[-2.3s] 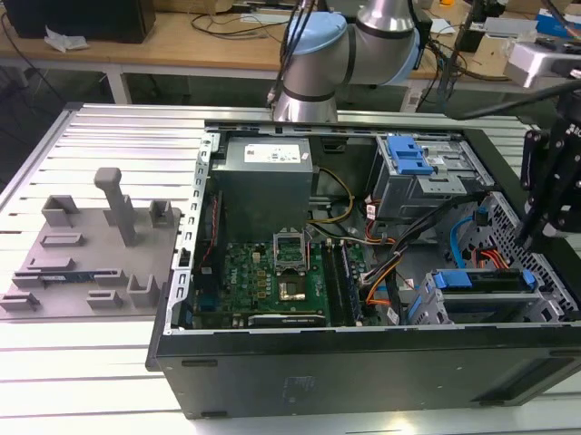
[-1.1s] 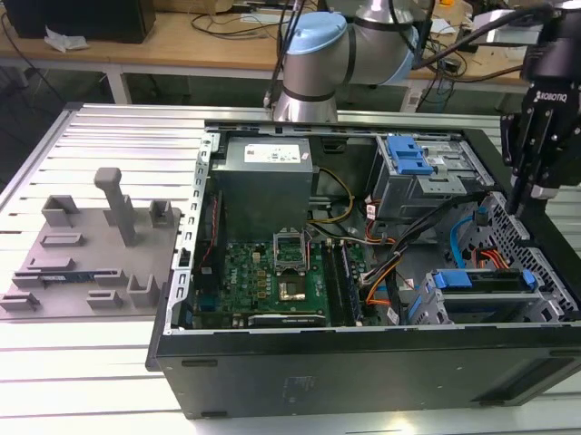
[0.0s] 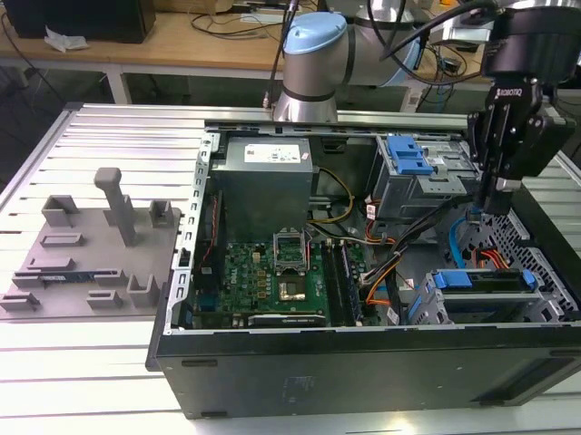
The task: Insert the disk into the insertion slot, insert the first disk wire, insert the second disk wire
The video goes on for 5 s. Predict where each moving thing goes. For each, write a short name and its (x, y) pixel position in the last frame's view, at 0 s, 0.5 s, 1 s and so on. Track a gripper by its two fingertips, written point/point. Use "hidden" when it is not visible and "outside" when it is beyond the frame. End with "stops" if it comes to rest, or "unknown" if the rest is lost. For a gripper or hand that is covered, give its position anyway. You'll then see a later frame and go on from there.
gripper: (490, 208)/(497, 212) (486, 205)/(497, 211) (485, 207)/(497, 213) (482, 209)/(493, 215) (478, 210)/(489, 216) (478, 211)/(489, 217) (477, 211)/(488, 217) (481, 214)/(484, 216) (481, 214)/(484, 216) (478, 215)/(481, 217) (477, 219)/(480, 221)

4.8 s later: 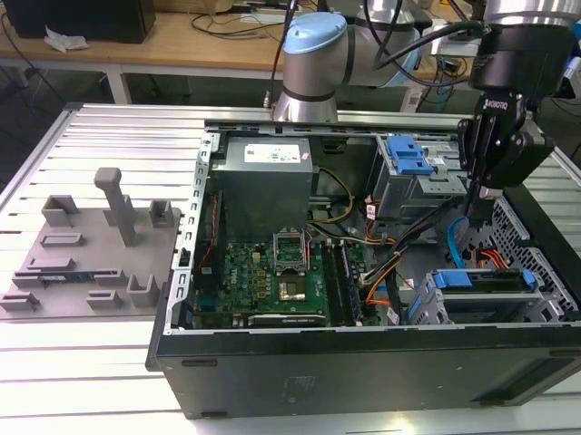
blue SATA cable with black connector: (458, 232) (457, 233) (455, 232) (454, 230) (456, 234) (459, 238) (462, 241) (463, 242) (465, 243) stops
gripper: (476, 216)/(479, 219) (478, 222)/(481, 225) (470, 217)/(473, 220) (466, 212)/(468, 216) (477, 230)/(479, 234) (485, 243)/(488, 248) (483, 239)/(486, 244) (493, 248)/(496, 253) stops

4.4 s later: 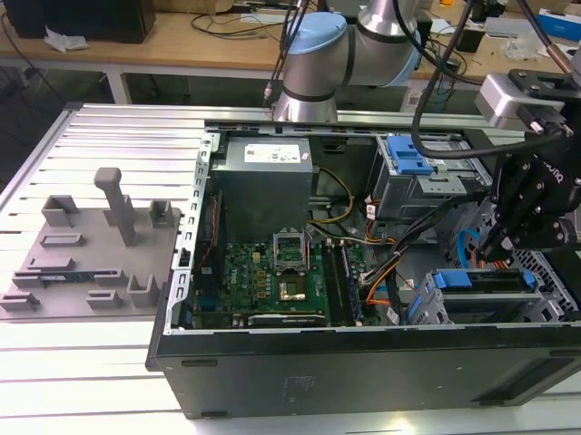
gripper: (494, 249)/(496, 254) (493, 249)/(496, 254) (494, 252)/(496, 257) (495, 255)/(497, 260) (495, 258)/(498, 264) (494, 258)/(497, 263) (494, 258)/(497, 263) (495, 259)/(497, 264) stops

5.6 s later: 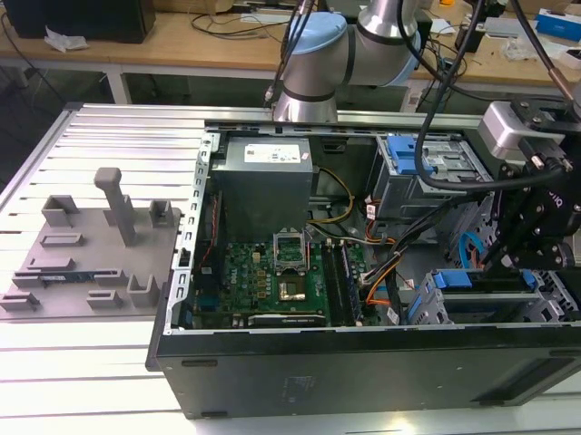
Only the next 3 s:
gripper: (494, 265)/(497, 270) (494, 266)/(496, 271) (493, 267)/(495, 272) (492, 270)/(494, 275) (492, 266)/(496, 275) (502, 252)/(507, 263) (509, 248)/(510, 249)

